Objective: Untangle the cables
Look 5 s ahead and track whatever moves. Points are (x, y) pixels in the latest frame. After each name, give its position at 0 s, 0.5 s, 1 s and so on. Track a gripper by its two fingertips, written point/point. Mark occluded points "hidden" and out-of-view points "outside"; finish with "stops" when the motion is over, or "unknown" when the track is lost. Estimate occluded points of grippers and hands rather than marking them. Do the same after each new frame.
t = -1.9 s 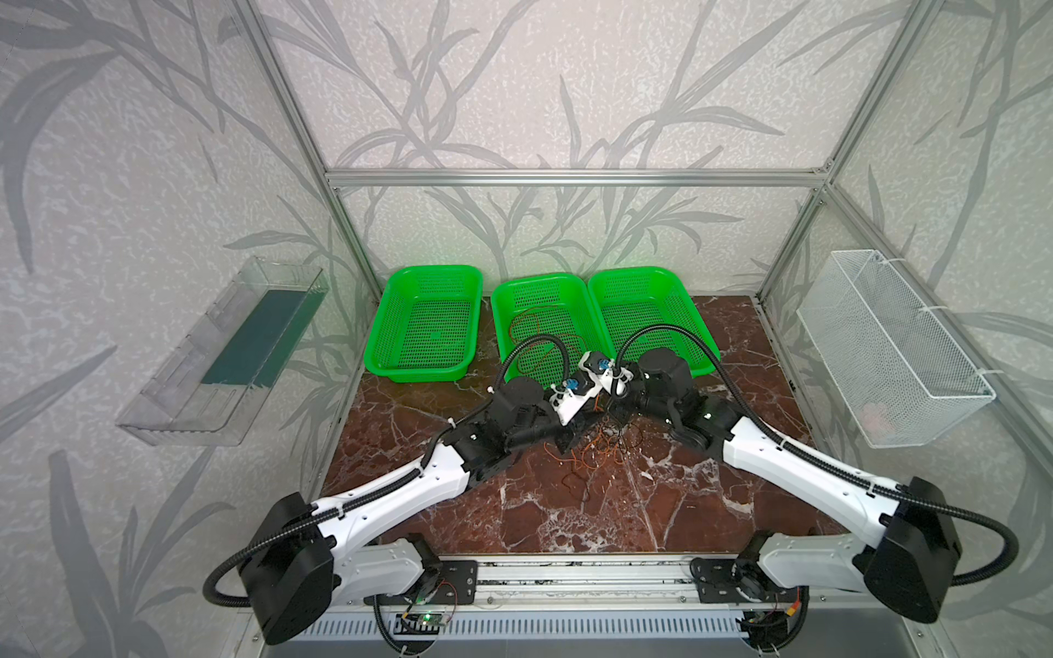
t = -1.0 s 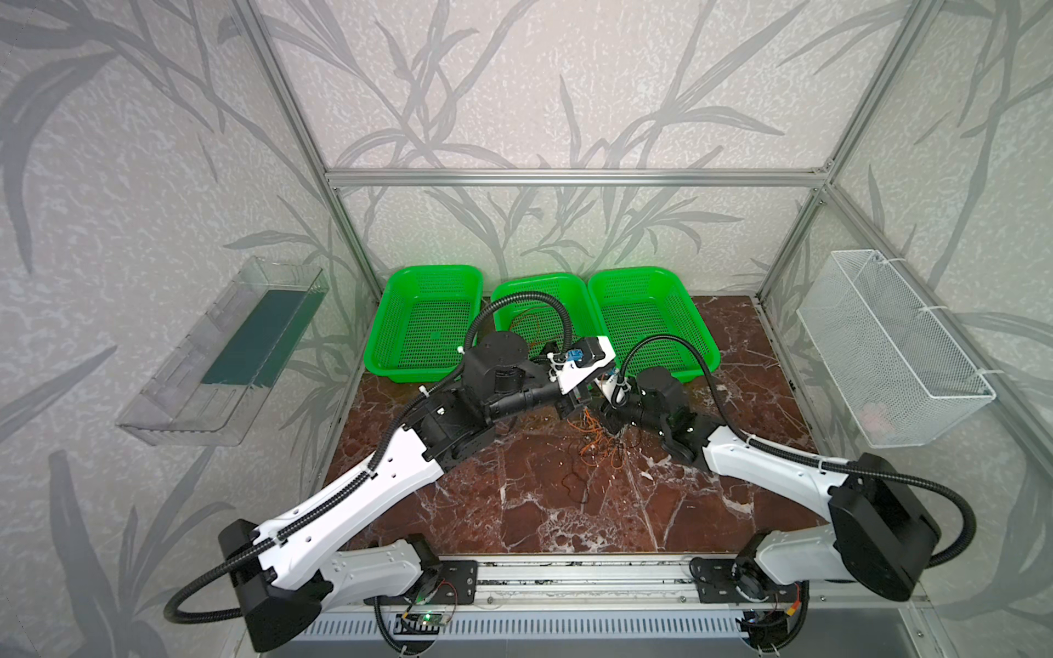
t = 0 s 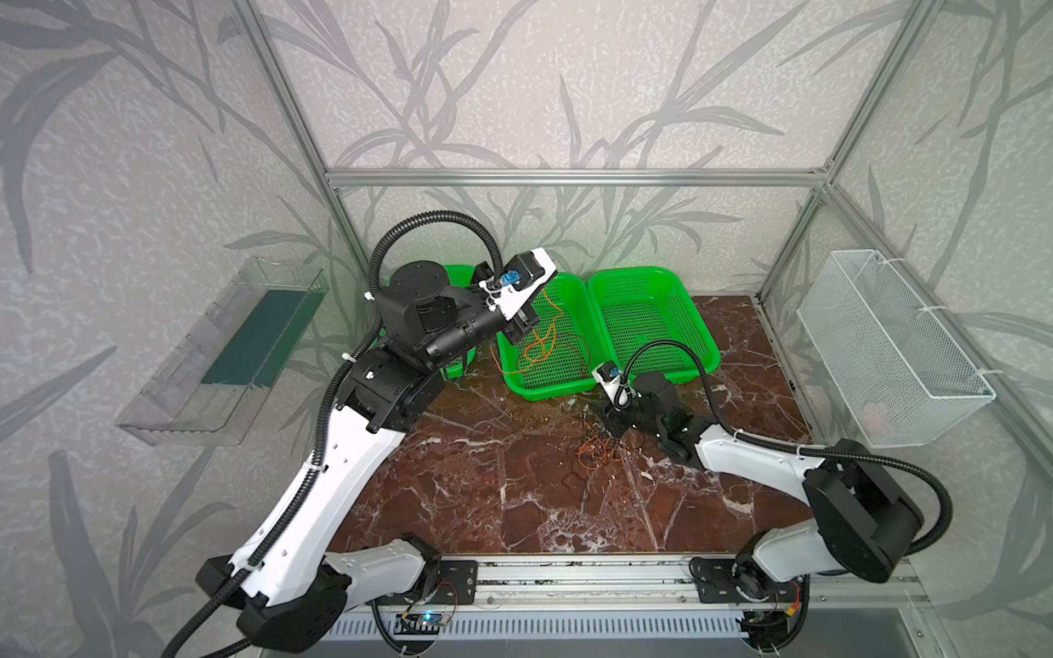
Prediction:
yellow-orange cable: (538, 339) (514, 318) (465, 307) (446, 334) (449, 337) hidden hidden (449, 337) stops
left gripper: (553, 271)/(555, 276) (509, 260)/(511, 264) (462, 272)/(466, 275) (434, 306)/(443, 311) (445, 317)/(449, 331) (475, 351)/(476, 368) (479, 365)/(479, 385) (475, 368)/(476, 389) (476, 370)/(477, 393) (480, 370)/(479, 394) (490, 378)/(484, 404)
right gripper: (601, 419)/(604, 424) (590, 415)/(593, 421) (595, 416)/(599, 423) (599, 413)/(605, 426) (619, 425)/(627, 440) (609, 450)/(621, 462) (592, 489)/(604, 496) (581, 495)/(594, 501) (576, 497)/(589, 502) (577, 491)/(588, 496) (579, 468)/(588, 476)

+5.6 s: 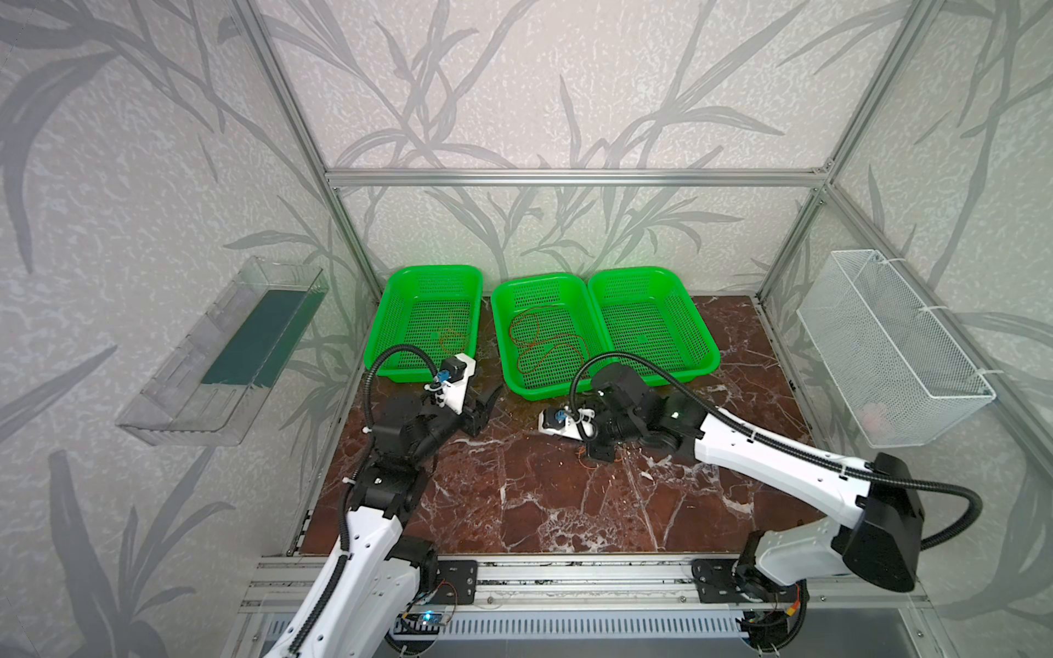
long black cable: (604, 433) (605, 424) (609, 418) (610, 413) (609, 403) (610, 396) (610, 391) (610, 385) (604, 368) (598, 352) (597, 343)
left gripper: (502, 387)/(490, 416) (558, 426)/(540, 447) (591, 401)/(582, 421) (612, 380)/(609, 387) (607, 359)/(607, 364) (612, 352)/(612, 357) (621, 345)/(621, 350) (627, 336)/(627, 342) (614, 309)/(615, 315) (602, 282)/(603, 288) (598, 272)/(600, 277)
right gripper: (582, 441)/(589, 451) (589, 396)/(594, 405) (591, 382)/(594, 388) (601, 368)/(602, 375) (623, 387)/(627, 397) (617, 400)/(621, 412) (597, 391)/(601, 402) (594, 395)/(599, 403) (607, 409)/(612, 419) (619, 424)/(625, 435) (620, 426)/(628, 440)

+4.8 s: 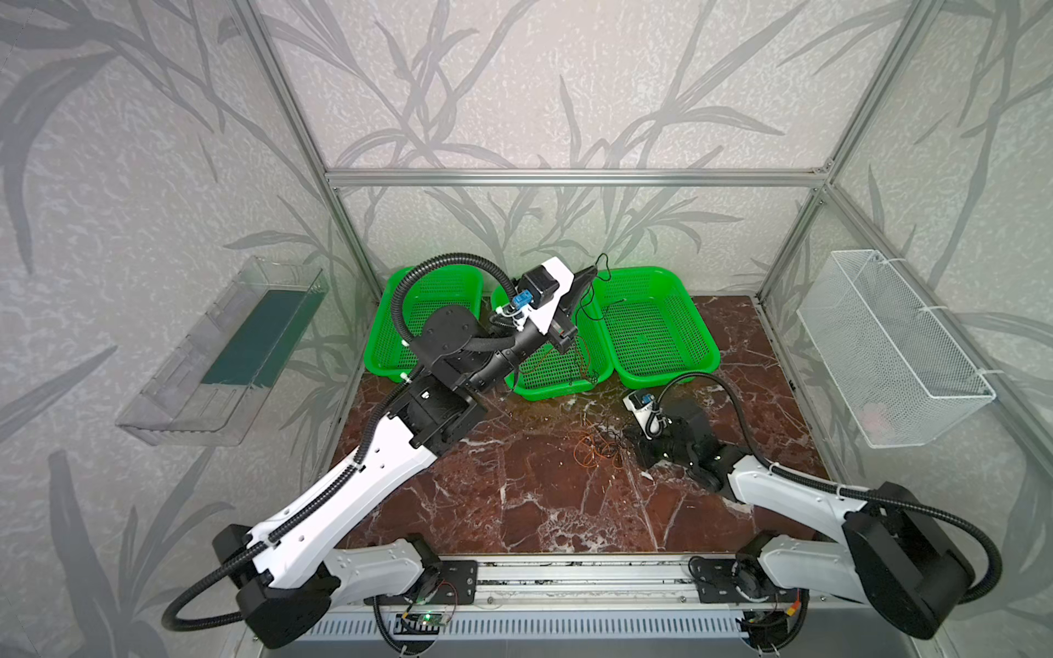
long black cable: (594, 342) (606, 347) (619, 360) (618, 358) (617, 357) (622, 366) (626, 374) stops
left gripper: (594, 266)/(596, 271) (605, 284)/(606, 289) (625, 308)/(625, 313) (620, 305)/(621, 309) (620, 303)/(622, 308) (629, 316)/(629, 321) (638, 329)/(638, 334) (645, 337)/(645, 342) stops
right gripper: (627, 433)/(633, 444) (615, 411)/(622, 426) (602, 415)/(609, 426) (603, 418)/(610, 428) (605, 428)/(612, 436) (618, 422)/(624, 431) (629, 419)/(633, 429) (617, 413)/(622, 421) (605, 422)/(609, 428) stops

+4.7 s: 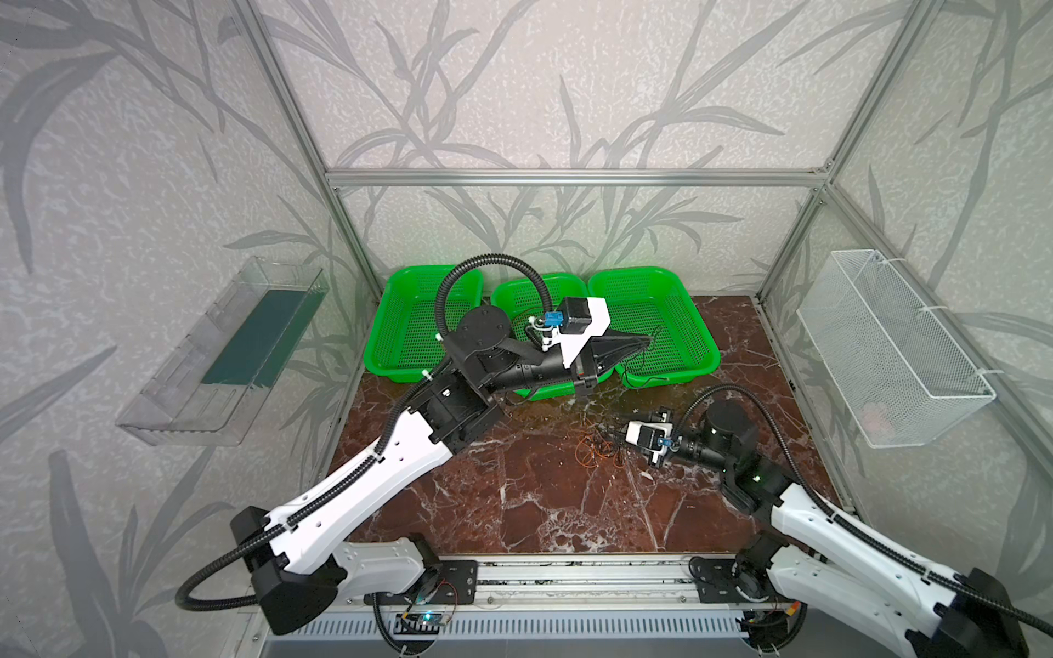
long black cable: (625, 380) (624, 378) (576, 334) (548, 303) (569, 301) (613, 308) (640, 319) (642, 333) (641, 340) stops
left gripper: (650, 337)/(650, 342) (648, 336)/(648, 341) (536, 242)/(540, 247) (459, 219)/(464, 222) (479, 225)/(482, 230) (568, 240)/(570, 245) (626, 269)/(629, 275) (638, 289)/(634, 304) (643, 292)/(632, 317) (638, 298)/(624, 326) (628, 332)/(611, 355)
right gripper: (597, 428)/(601, 433) (601, 424)/(604, 429) (637, 419)/(640, 424) (668, 392)/(671, 395) (676, 370)/(680, 375) (672, 354)/(675, 359) (668, 352)/(671, 357) (674, 344)/(676, 356) (681, 344)/(683, 362) (672, 344)/(675, 360) (642, 322)/(644, 336)

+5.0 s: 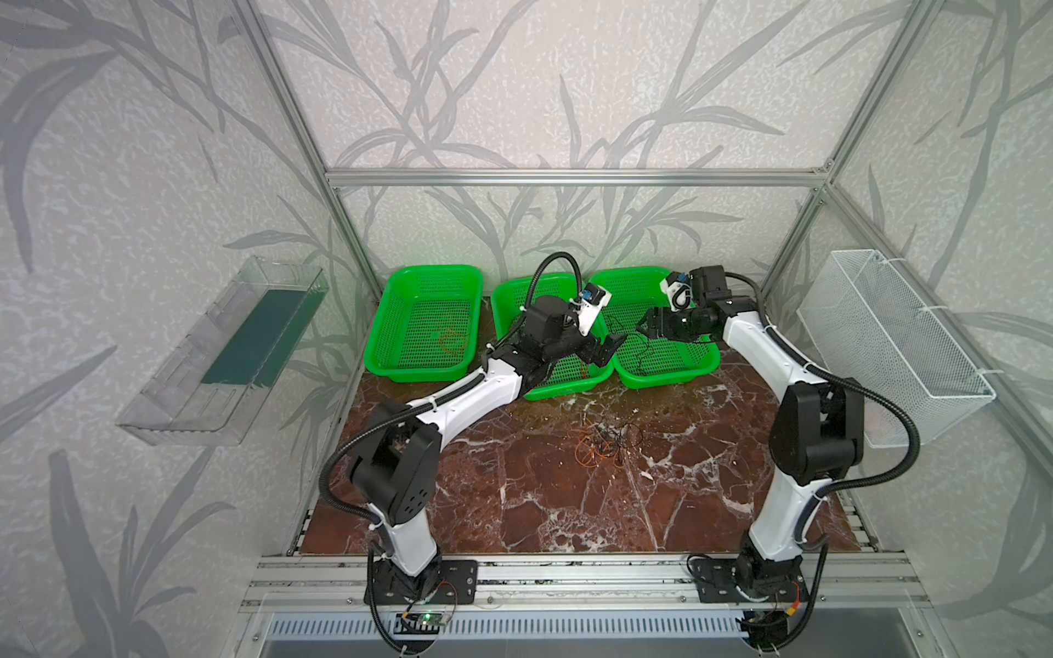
left gripper: (627, 334)/(610, 357) (651, 344)/(637, 363) (651, 328)/(642, 350) (652, 332)/(639, 354) (626, 365)/(615, 384) (594, 416)/(584, 430) (579, 439)/(571, 449) (574, 434)/(567, 443) (579, 432)/(573, 439) (577, 432)/(572, 438) (575, 421)/(571, 426)
right gripper: (640, 321)/(642, 334) (644, 310)/(648, 325) (660, 302)/(670, 317) (680, 302)/(692, 319) (668, 356)/(678, 373) (628, 417)/(636, 434) (610, 431)/(620, 447) (609, 431)/(619, 447) (611, 429)/(621, 445) stops

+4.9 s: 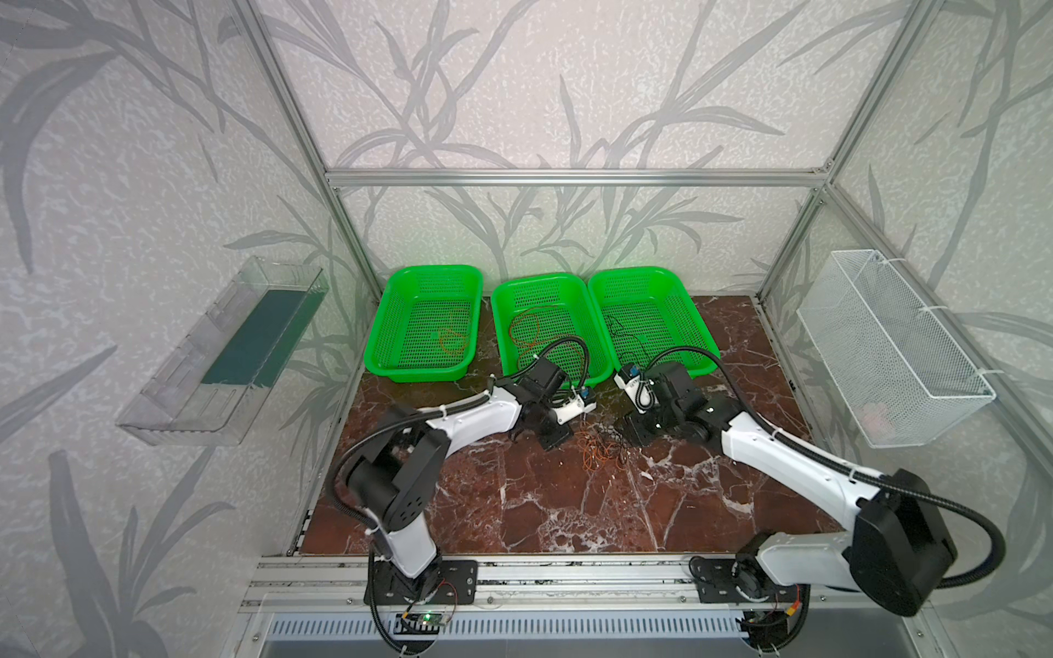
orange cable: (592, 446) (586, 426) (589, 418) (595, 366) (595, 328) (593, 330) (595, 332) (598, 326) (600, 316) stops
thin black cable: (609, 439) (607, 436) (599, 434) (595, 429) (592, 426) (586, 424) (577, 422) (575, 420) (580, 418) (584, 415) (589, 418)
left gripper: (574, 429)/(569, 434) (576, 396)/(574, 401) (602, 370)/(601, 375) (602, 290)/(603, 295) (593, 232)/(596, 237) (595, 246)/(597, 251) (599, 257)/(600, 262) (603, 245)/(605, 250) (608, 220)/(610, 225) (612, 196)/(615, 201) (620, 210)/(623, 215)
right gripper: (615, 424)/(627, 439) (612, 426)/(625, 441) (577, 401)/(584, 411) (582, 418)/(587, 426) (593, 428)/(598, 435) (610, 421)/(618, 432) (607, 389)/(613, 399) (601, 379)/(607, 389) (601, 394)/(610, 406) (602, 409)/(613, 423) (610, 388)/(618, 406)

